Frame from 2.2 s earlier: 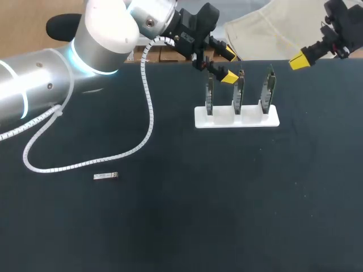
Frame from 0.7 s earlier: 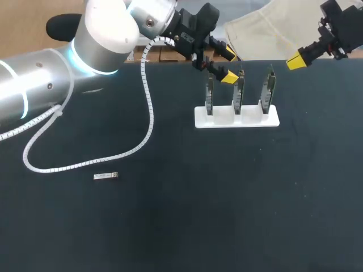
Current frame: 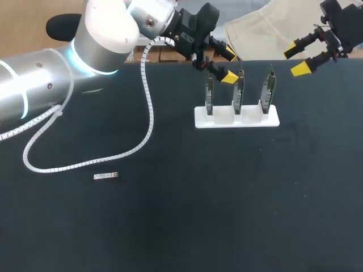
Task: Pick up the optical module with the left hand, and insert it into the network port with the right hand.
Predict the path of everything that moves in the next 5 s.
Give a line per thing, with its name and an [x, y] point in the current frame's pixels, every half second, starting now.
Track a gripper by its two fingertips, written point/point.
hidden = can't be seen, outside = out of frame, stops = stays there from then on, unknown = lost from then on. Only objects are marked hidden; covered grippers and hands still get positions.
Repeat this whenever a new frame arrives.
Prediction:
robot's left gripper: [233, 59]/[235, 79] [235, 52]/[236, 73] [211, 19]/[212, 46] [149, 47]/[153, 74] [127, 70]/[134, 100] [127, 85]/[133, 119] [103, 126]/[108, 158] [90, 154]/[90, 190] [92, 157]/[91, 190] [100, 161]/[100, 192] [95, 163]/[96, 194]

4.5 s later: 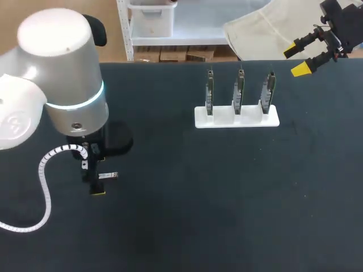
small silver optical module: [105, 176] [105, 176] [105, 176] [105, 176] [105, 176] [105, 176] [105, 176] [109, 161] [116, 137] [122, 113] [115, 110]
robot's left gripper: [100, 161]/[100, 192] [95, 163]/[96, 194] [99, 166]/[99, 195] [97, 169]/[97, 197] [97, 169]/[98, 197] [98, 170]/[98, 198] [98, 170]/[99, 196] [97, 182]/[97, 187] [100, 177]/[101, 181] [112, 119]/[113, 123] [105, 115]/[106, 119]

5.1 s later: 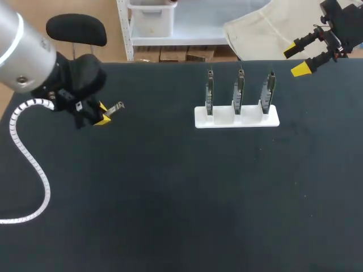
small silver optical module: [114, 109] [138, 82] [176, 39] [194, 31] [200, 29] [226, 21] [245, 11] [256, 20] [266, 29] [275, 37] [277, 42]
robot's left gripper: [105, 115]/[106, 119] [129, 86]/[130, 91] [171, 44]/[171, 48] [190, 36]/[190, 41] [197, 35]/[198, 39] [222, 26]/[223, 31] [246, 19]/[247, 23] [259, 27]/[259, 30] [271, 39]/[272, 42] [273, 47]/[274, 50] [275, 52]/[276, 55]

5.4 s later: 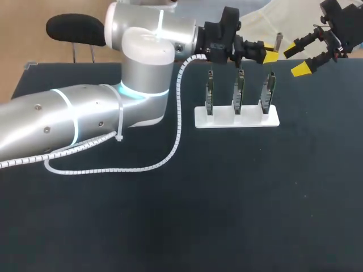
robot's right gripper: [292, 72]/[285, 56] [292, 72]/[285, 56] [292, 72]/[285, 56] [292, 72]/[285, 56] [292, 72]/[285, 56] [292, 72]/[285, 56] [292, 72]/[285, 56] [292, 71]/[285, 55] [293, 62]/[285, 44] [292, 53]/[281, 35] [286, 51]/[276, 33]

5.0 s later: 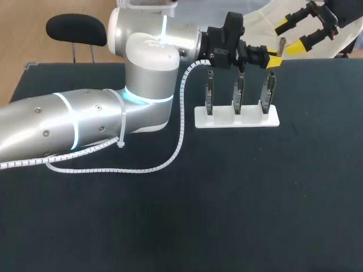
robot's left gripper: [279, 58]/[280, 60] [279, 58]/[280, 60] [279, 58]/[280, 60] [279, 58]/[280, 61] [278, 55]/[280, 63] [276, 50]/[282, 69] [276, 50]/[282, 70] [268, 51]/[273, 71] [262, 57]/[268, 76] stops
robot's right gripper: [286, 51]/[276, 33] [284, 54]/[275, 36] [283, 52]/[277, 37] [281, 45]/[280, 42] stops

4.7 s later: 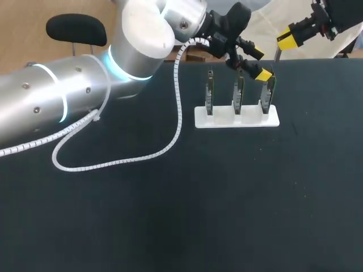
small silver optical module: [279, 50] [279, 50] [278, 54] [278, 59] [277, 62] [277, 62] [276, 63] stops
robot's right gripper: [279, 45]/[278, 42] [279, 45]/[278, 42] [278, 48]/[277, 45] [278, 53]/[277, 50] [278, 57]/[276, 54] [278, 57]/[276, 54] [276, 58]/[275, 55] stops

